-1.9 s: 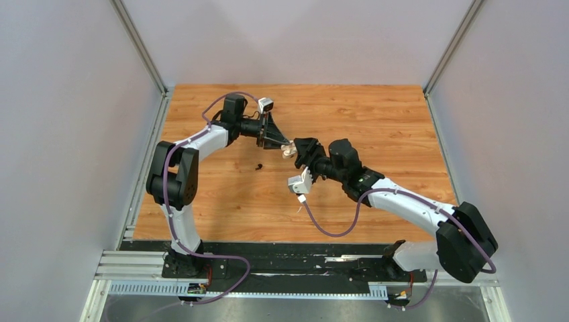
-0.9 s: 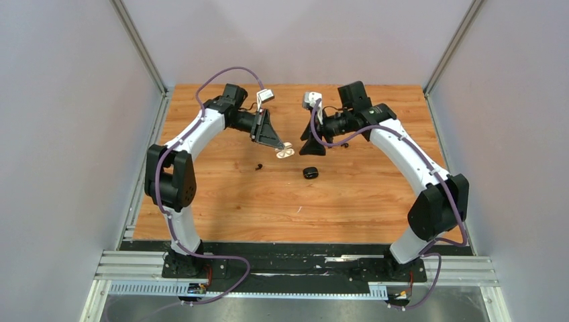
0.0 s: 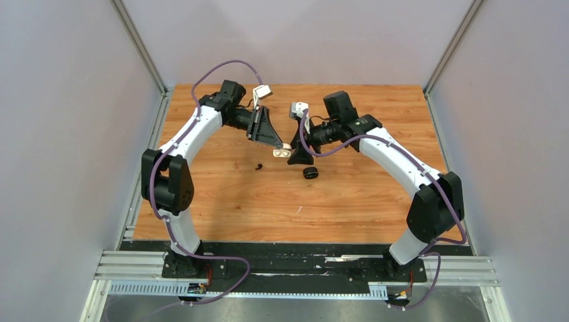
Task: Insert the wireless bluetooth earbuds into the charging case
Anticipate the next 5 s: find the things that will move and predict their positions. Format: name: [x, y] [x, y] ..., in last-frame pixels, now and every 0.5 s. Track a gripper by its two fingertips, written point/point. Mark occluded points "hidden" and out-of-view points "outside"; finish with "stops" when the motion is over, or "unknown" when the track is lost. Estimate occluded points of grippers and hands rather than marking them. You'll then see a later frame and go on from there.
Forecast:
white charging case: [283, 151] [283, 147] [284, 147] [295, 147] [321, 160] [336, 167] stops
black charging case: [310, 173] [310, 173] [310, 173] [310, 173] [310, 173] [310, 173] [310, 173] [310, 173] [307, 168] [303, 161] [302, 160]
robot's left gripper: [284, 146]/[283, 145] [286, 142]/[285, 141] [286, 140]/[286, 140] [280, 134]/[284, 140] [263, 146]/[278, 151] [263, 144]/[278, 149] [256, 142]/[271, 151] [251, 154]/[266, 161] [251, 154]/[265, 162] [250, 155]/[265, 162] [241, 152]/[258, 156]
robot's right gripper: [288, 162]/[288, 149] [286, 158]/[287, 149] [289, 151]/[290, 148] [295, 147]/[296, 147] [332, 166]/[336, 166] [345, 169]/[355, 164] [322, 163]/[328, 152] [315, 174]/[316, 160] [314, 173]/[316, 159] [312, 148]/[317, 135] [301, 150]/[314, 143]

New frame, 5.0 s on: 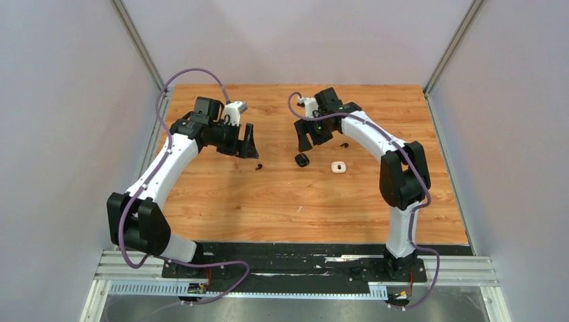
black charging case: [302, 160] [302, 160] [302, 160] [306, 161] hidden [291, 118] [291, 113] [291, 114] hidden [296, 128] [294, 136]
robot's left gripper: [240, 152]/[257, 155] [233, 153]/[251, 153] [234, 152]/[251, 152] [236, 151]/[252, 151] [260, 135]/[269, 135] [277, 117]/[285, 124] [284, 112]/[291, 118] [288, 115]/[294, 120] [294, 118]/[294, 119] [294, 131]/[294, 132] [291, 139]/[291, 142]
robot's right gripper: [300, 151]/[313, 144] [295, 163]/[307, 157] [298, 166]/[309, 160] [302, 164]/[309, 158] [304, 128]/[310, 117] [292, 126]/[296, 115] [291, 121]/[297, 110] [291, 123]/[297, 112] [291, 123]/[297, 111] [306, 136]/[315, 116] [300, 147]/[303, 135]

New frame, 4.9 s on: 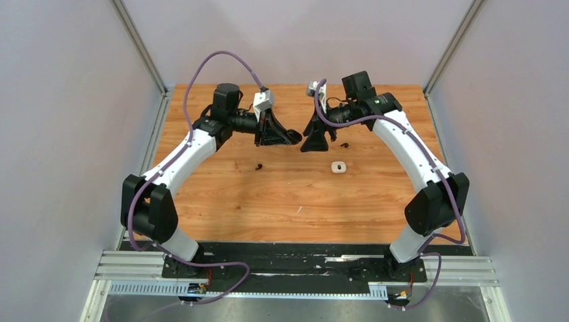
black charging case: [294, 136] [293, 134] [296, 135] [298, 127] [298, 128] [299, 128] [299, 124] [301, 120] [296, 131] [292, 139] [291, 140]
robot's left gripper: [291, 139]/[291, 141] [290, 137]/[290, 140] [293, 139]/[293, 142] [297, 130]/[297, 133] [295, 129]/[295, 132] [296, 134]/[296, 136] [297, 130]/[298, 132] [292, 125]/[297, 132] [285, 117]/[291, 120] [288, 132]/[291, 128] [288, 132]/[290, 128]
robot's right gripper: [301, 149]/[304, 135] [299, 137]/[303, 129] [304, 126]/[310, 117] [299, 140]/[302, 130] [304, 131]/[306, 125] [304, 125]/[306, 121] [304, 123]/[304, 122] [305, 117]/[305, 117] [300, 129]/[300, 127] [296, 133]/[296, 131] [295, 134]/[295, 132]

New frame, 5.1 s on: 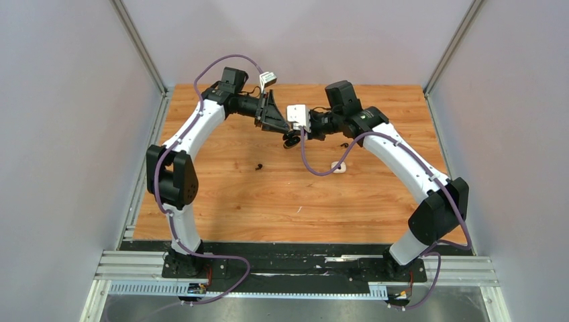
black charging case: [291, 140] [290, 139] [287, 138] [287, 138] [287, 138] [285, 140] [258, 137] [227, 136] [218, 139] stops
robot's left gripper: [288, 131]/[290, 128] [288, 132]/[290, 129] [289, 133]/[290, 130] [289, 132]/[290, 131] [289, 132]/[290, 130] [286, 135]/[287, 135] [260, 134]/[262, 134] [226, 132]/[229, 132] [216, 134]/[219, 134] stops
robot's right gripper: [295, 134]/[294, 132] [293, 131]/[293, 130] [292, 131]/[292, 129] [291, 130]/[291, 128] [293, 130]/[294, 120] [332, 122]/[336, 114] [308, 145]/[313, 139] [268, 159]/[276, 156] [258, 159]/[267, 157] [256, 165]/[264, 164] [257, 167]/[264, 166]

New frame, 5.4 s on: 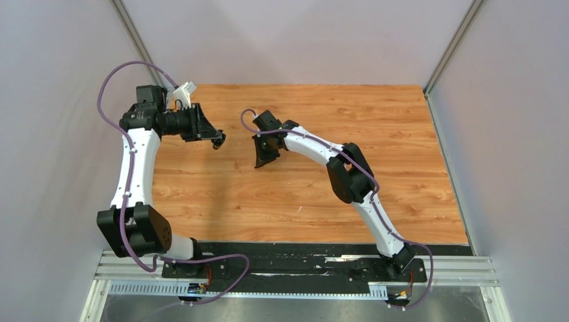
black charging case: [219, 140] [249, 135] [278, 127] [287, 123] [270, 128] [235, 128] [229, 134] [222, 140] stops
black earbud: [257, 166] [281, 131] [292, 112] [283, 187] [261, 213] [260, 213] [260, 213] [260, 213] hidden hidden [260, 214]
robot's left gripper: [216, 136]/[220, 135] [242, 135]/[245, 135] [283, 122]/[284, 122] [286, 118]/[287, 117] [269, 124]/[272, 123] [235, 125]/[239, 124] [221, 130]/[225, 130] [221, 136]/[225, 135] stops
robot's right gripper: [260, 164]/[262, 164] [289, 127]/[290, 125] [294, 116]/[295, 114] [297, 115]/[298, 114] [307, 128]/[314, 116] [282, 173]/[283, 164] [265, 210]/[263, 200] [262, 215]/[261, 204] stops

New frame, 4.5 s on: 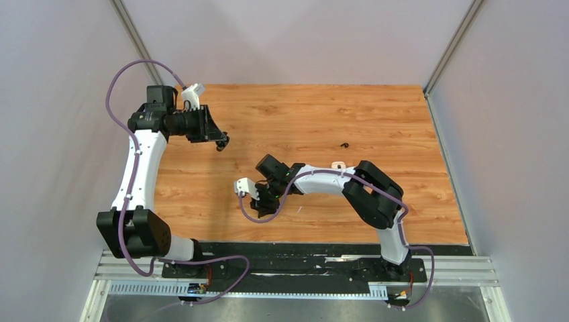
black charging case: [222, 141] [223, 141] [224, 141] [224, 141] [225, 141] [240, 146] [260, 141] [274, 135] stops
robot's left gripper: [221, 138]/[224, 137] [221, 137]/[225, 136] [222, 136]/[226, 135] [222, 136]/[226, 136] [223, 137]/[226, 136] [232, 141]/[235, 140] [270, 132]/[273, 131] [274, 132]/[277, 130] stops
robot's right gripper: [260, 216]/[259, 208] [261, 214]/[260, 208] [260, 214]/[259, 206] [261, 216]/[259, 209] [258, 215]/[257, 211] [271, 176]/[271, 172] [281, 133]/[282, 129] [280, 132]/[281, 128] [275, 137]/[275, 134] stops

